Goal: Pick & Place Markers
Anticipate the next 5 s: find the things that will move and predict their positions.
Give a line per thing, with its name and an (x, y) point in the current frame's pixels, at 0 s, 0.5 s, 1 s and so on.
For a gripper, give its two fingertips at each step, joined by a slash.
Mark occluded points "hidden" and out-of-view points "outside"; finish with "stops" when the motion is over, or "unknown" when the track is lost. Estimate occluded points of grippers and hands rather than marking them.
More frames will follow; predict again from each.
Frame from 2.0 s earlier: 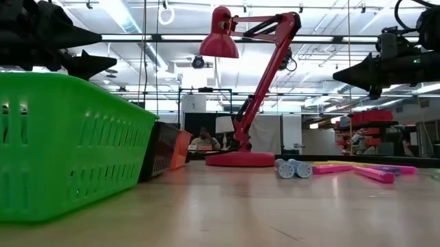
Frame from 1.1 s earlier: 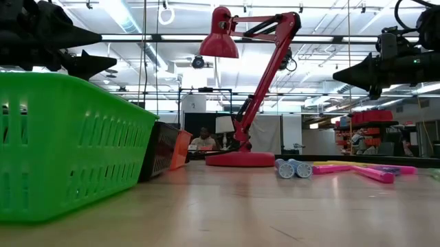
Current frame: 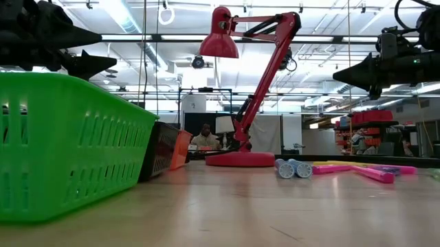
robot's left gripper: (122, 64)/(109, 43) (122, 64)/(109, 43) (122, 64)/(109, 43) (122, 64)/(109, 43) (122, 63)/(110, 40) (122, 56)/(109, 33) (119, 37)/(111, 15) (127, 28)/(131, 12) (141, 25)/(154, 16) (137, 46)/(155, 35) (98, 62)/(120, 55)

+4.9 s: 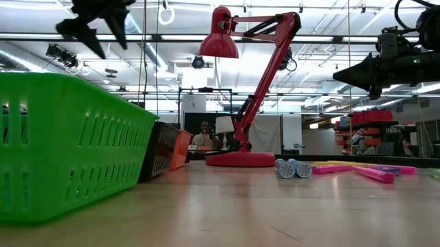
robot's left gripper: (108, 60)/(129, 52) (76, 66)/(99, 62) (63, 72)/(87, 71) (61, 74)/(85, 74) (43, 84)/(70, 87) (41, 99)/(66, 103) (45, 112)/(69, 117) (45, 134)/(69, 138) (43, 150)/(65, 154) (40, 159)/(61, 160) (42, 159)/(57, 160)

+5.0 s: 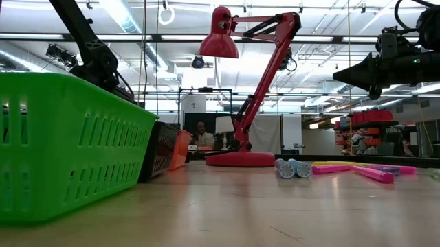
teal marker: hidden hidden hidden hidden hidden (91, 66) (75, 53) (59, 40) hidden hidden hidden
robot's left gripper: (42, 159)/(57, 160) (48, 160)/(52, 160) (64, 156)/(68, 157) (94, 129)/(97, 129) (114, 92)/(116, 91) (107, 69)/(107, 66) (90, 56)/(86, 51) (81, 49)/(77, 43) (89, 14)/(85, 6) outside outside

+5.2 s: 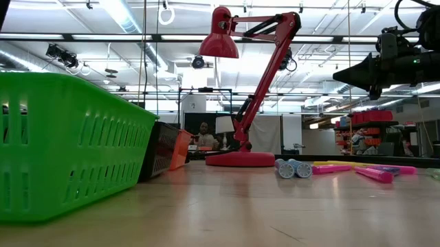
teal marker: hidden (46, 13) (46, 81) (39, 113) (19, 179) (17, 184) stops
robot's left gripper: outside (83, 41)/(74, 29) (86, 101)/(74, 96) (79, 122)/(54, 112) (87, 124)/(48, 108) (92, 80)/(62, 55) (126, 42)/(122, 22) (128, 30)/(139, 16) (143, 37)/(159, 28) (97, 60)/(108, 59) (104, 70)/(113, 68)

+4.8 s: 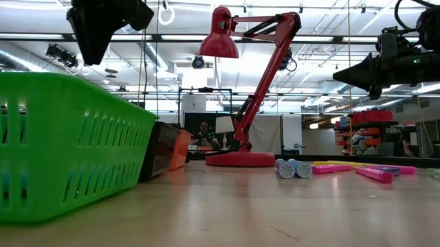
robot's left gripper: (96, 67)/(104, 67) (84, 90)/(94, 88) (58, 113)/(69, 113) (45, 130)/(57, 131) (36, 139)/(50, 141) (37, 142)/(52, 144) (25, 147)/(41, 151) (22, 153)/(35, 156) (26, 158)/(35, 160) (36, 158)/(39, 158) (72, 144)/(75, 144)

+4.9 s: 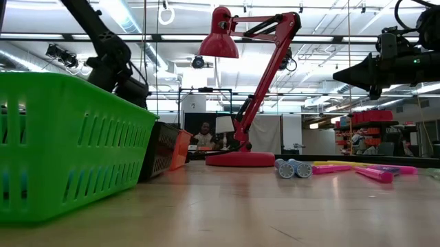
teal marker: (17, 184) (17, 184) (17, 184) (17, 184) (17, 184) (17, 184) (17, 184) (17, 184) (17, 181) (17, 174) (18, 185)
red marker: hidden hidden hidden (54, 98) (41, 70) (26, 46) (36, 20) (41, 23) (34, 66) (41, 99) (55, 104)
green plastic basket: (70, 143) (70, 143) (70, 143) (70, 143) (70, 143) (70, 143) (70, 143) (70, 143) (70, 140) (69, 132) (71, 143)
robot's left gripper: (66, 148)/(69, 149) (83, 126)/(86, 126) (87, 115)/(88, 114) (87, 102)/(87, 102) (80, 72)/(78, 70) (66, 53)/(62, 50) (96, 20)/(92, 13) (119, 24)/(116, 16) (106, 78)/(102, 74) (101, 126)/(97, 124) (119, 109)/(117, 106)

